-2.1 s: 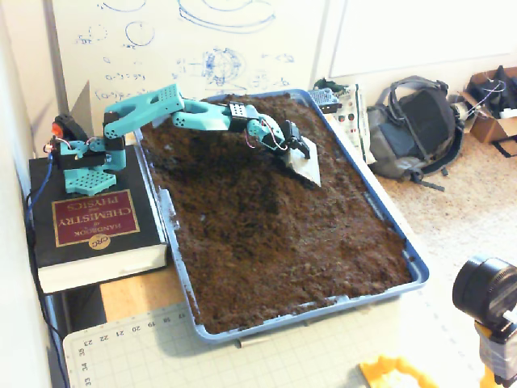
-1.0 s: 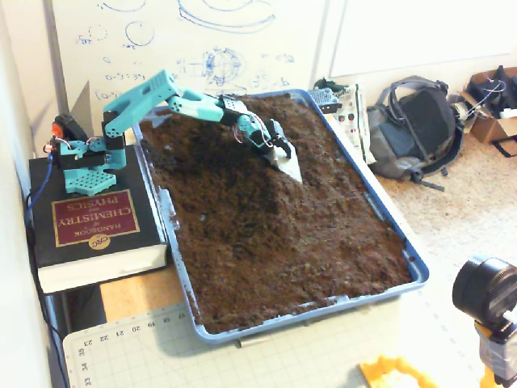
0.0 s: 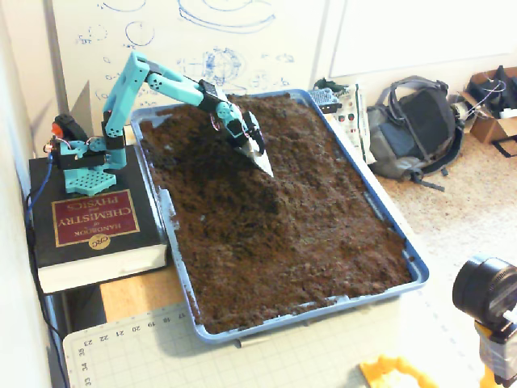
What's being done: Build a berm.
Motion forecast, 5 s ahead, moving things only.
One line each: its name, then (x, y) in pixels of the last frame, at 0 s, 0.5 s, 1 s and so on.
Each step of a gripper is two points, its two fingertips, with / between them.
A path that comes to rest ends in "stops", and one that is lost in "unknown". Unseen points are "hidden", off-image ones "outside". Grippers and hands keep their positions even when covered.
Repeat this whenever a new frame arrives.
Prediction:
white scoop: (259, 157) (282, 122) (279, 130) (276, 138) (273, 145) (293, 144) (313, 142) (333, 140) (322, 174) (300, 188) (292, 189)
robot gripper: (262, 153)/(256, 156) (284, 117)/(278, 120) (280, 125)/(274, 129) (277, 133)/(271, 137) (273, 141)/(267, 145) (294, 139)/(288, 144) (314, 137)/(308, 142) (335, 136)/(328, 140) (324, 171)/(317, 174) (303, 187)/(296, 189) (296, 188)/(289, 189)

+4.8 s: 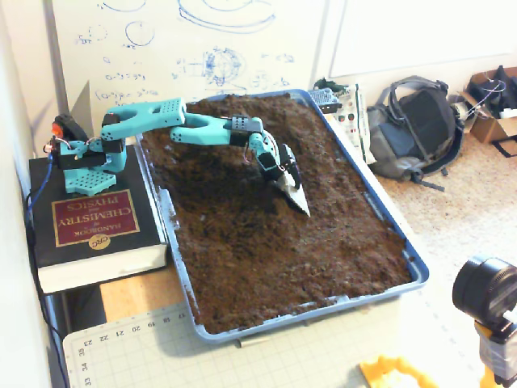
white scoop: (295, 189) (288, 190) (277, 189) (277, 179) (278, 161) (279, 141) (272, 138) (260, 142) (263, 138) (292, 130) (292, 163)
robot gripper: (298, 188)/(292, 189) (292, 188)/(286, 190) (282, 187)/(275, 189) (283, 178)/(276, 179) (283, 160)/(276, 162) (282, 140)/(275, 143) (274, 135)/(268, 139) (262, 137)/(256, 141) (266, 133)/(259, 137) (294, 127)/(288, 130) (295, 160)/(288, 163)

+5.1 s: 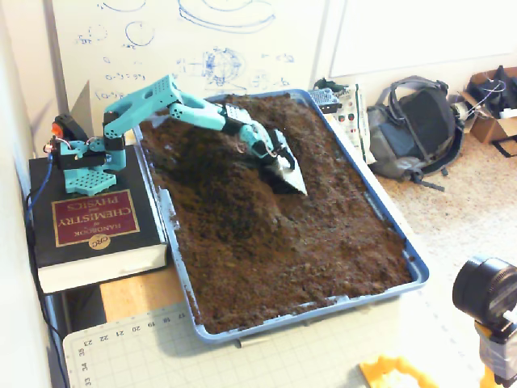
white scoop: (291, 171) (272, 171) (267, 167) (274, 148) (289, 103) (267, 111) (268, 115) (268, 119) (265, 120) (262, 120) (254, 122)
robot gripper: (293, 168)/(287, 171) (275, 167)/(269, 170) (269, 163)/(263, 166) (276, 143)/(269, 147) (289, 95)/(284, 99) (267, 103)/(262, 108) (269, 109)/(263, 113) (270, 113)/(264, 117) (267, 114)/(261, 118) (263, 115)/(258, 119) (256, 116)/(250, 120)

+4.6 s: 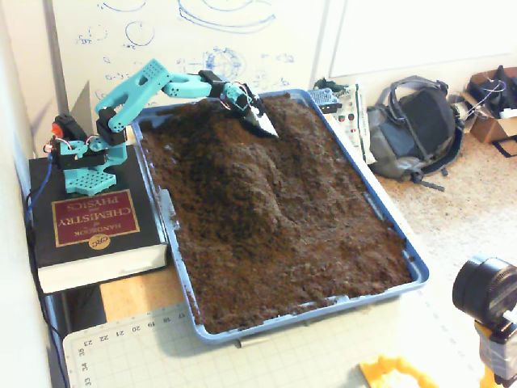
white scoop: (261, 120) (253, 122) (246, 124) (243, 123) (242, 123) (244, 121) (262, 114) (261, 127) (257, 137) (246, 134) (259, 130)
robot gripper: (263, 115)/(257, 119) (254, 117)/(248, 121) (247, 118)/(241, 122) (244, 118)/(239, 122) (244, 118)/(238, 122) (246, 116)/(240, 120) (262, 107)/(256, 111) (261, 121)/(255, 124) (259, 133)/(253, 137) (248, 128)/(242, 132) (260, 124)/(254, 128)

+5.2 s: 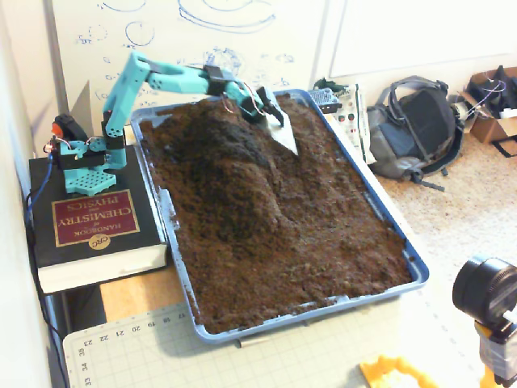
white scoop: (282, 131) (281, 174) (268, 173) (259, 168) (236, 137) (174, 143) (179, 154) (193, 145) (202, 137) (208, 124) (201, 130)
robot gripper: (284, 125)/(277, 129) (284, 169)/(278, 173) (269, 167)/(264, 171) (261, 163)/(255, 167) (240, 132)/(233, 134) (180, 138)/(173, 141) (180, 146)/(174, 151) (192, 138)/(187, 143) (201, 130)/(196, 134) (205, 117)/(200, 122) (198, 123)/(193, 128)

